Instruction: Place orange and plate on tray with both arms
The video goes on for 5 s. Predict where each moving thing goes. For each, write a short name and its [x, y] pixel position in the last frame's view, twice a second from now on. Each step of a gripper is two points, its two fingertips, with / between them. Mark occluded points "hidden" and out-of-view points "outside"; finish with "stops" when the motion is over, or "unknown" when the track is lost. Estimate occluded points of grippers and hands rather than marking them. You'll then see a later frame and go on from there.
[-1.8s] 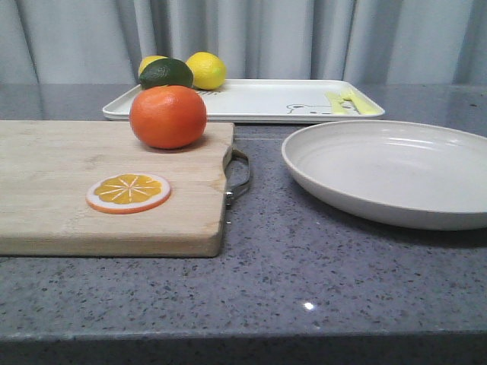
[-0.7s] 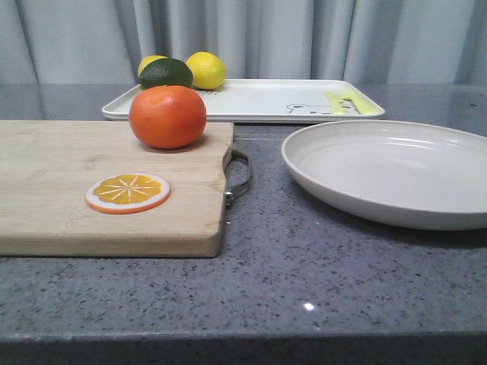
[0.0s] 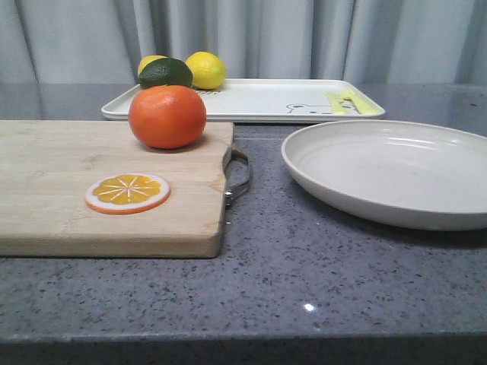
whole orange: [168, 117] [168, 117] [168, 117] [168, 117] [168, 117] [168, 117] [168, 117] [168, 117] [165, 116] [238, 66] [368, 107]
robot's left gripper: outside outside outside outside outside outside [140, 63]/[192, 50] [145, 108]/[197, 100] [150, 110]/[193, 103] [226, 62]/[274, 52] [344, 99]/[405, 95]

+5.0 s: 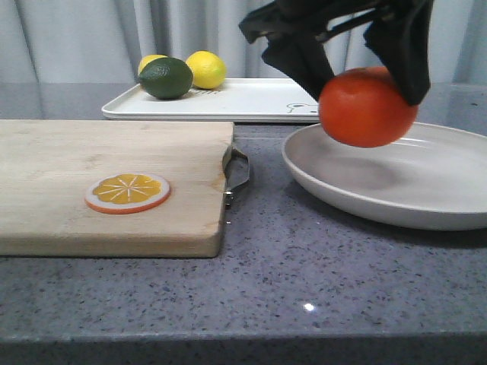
whole orange: [368, 107] [380, 132] [388, 147] [388, 147] [388, 147] [388, 147] [388, 147] [388, 147] [390, 146] [380, 137] [331, 91]
round white plate: [402, 173] [402, 173] [402, 173] [402, 173] [402, 173] [402, 173] [402, 173] [402, 173] [403, 173] [393, 163] [344, 113]
robot's left gripper: [344, 99]/[405, 95] [361, 131]/[421, 130] [360, 137]/[427, 136] [369, 86]/[435, 80] outside outside outside outside stops
robot's right gripper: outside outside outside outside outside outside outside outside outside [485, 156]/outside [450, 72]/[454, 74]

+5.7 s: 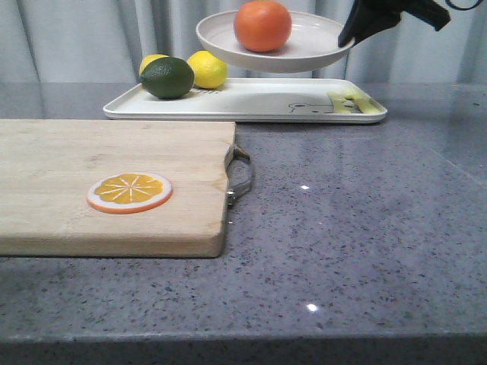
whole orange: [263, 26] [252, 56] [245, 76] [243, 81] stops
round white plate: [275, 42] [263, 68] [256, 87] [256, 94] stops
robot's right gripper: [346, 40]/[348, 41] [318, 70]/[320, 71] [316, 85]/[319, 86] [316, 68]/[325, 72] [341, 7]/[341, 7] outside outside outside outside outside outside

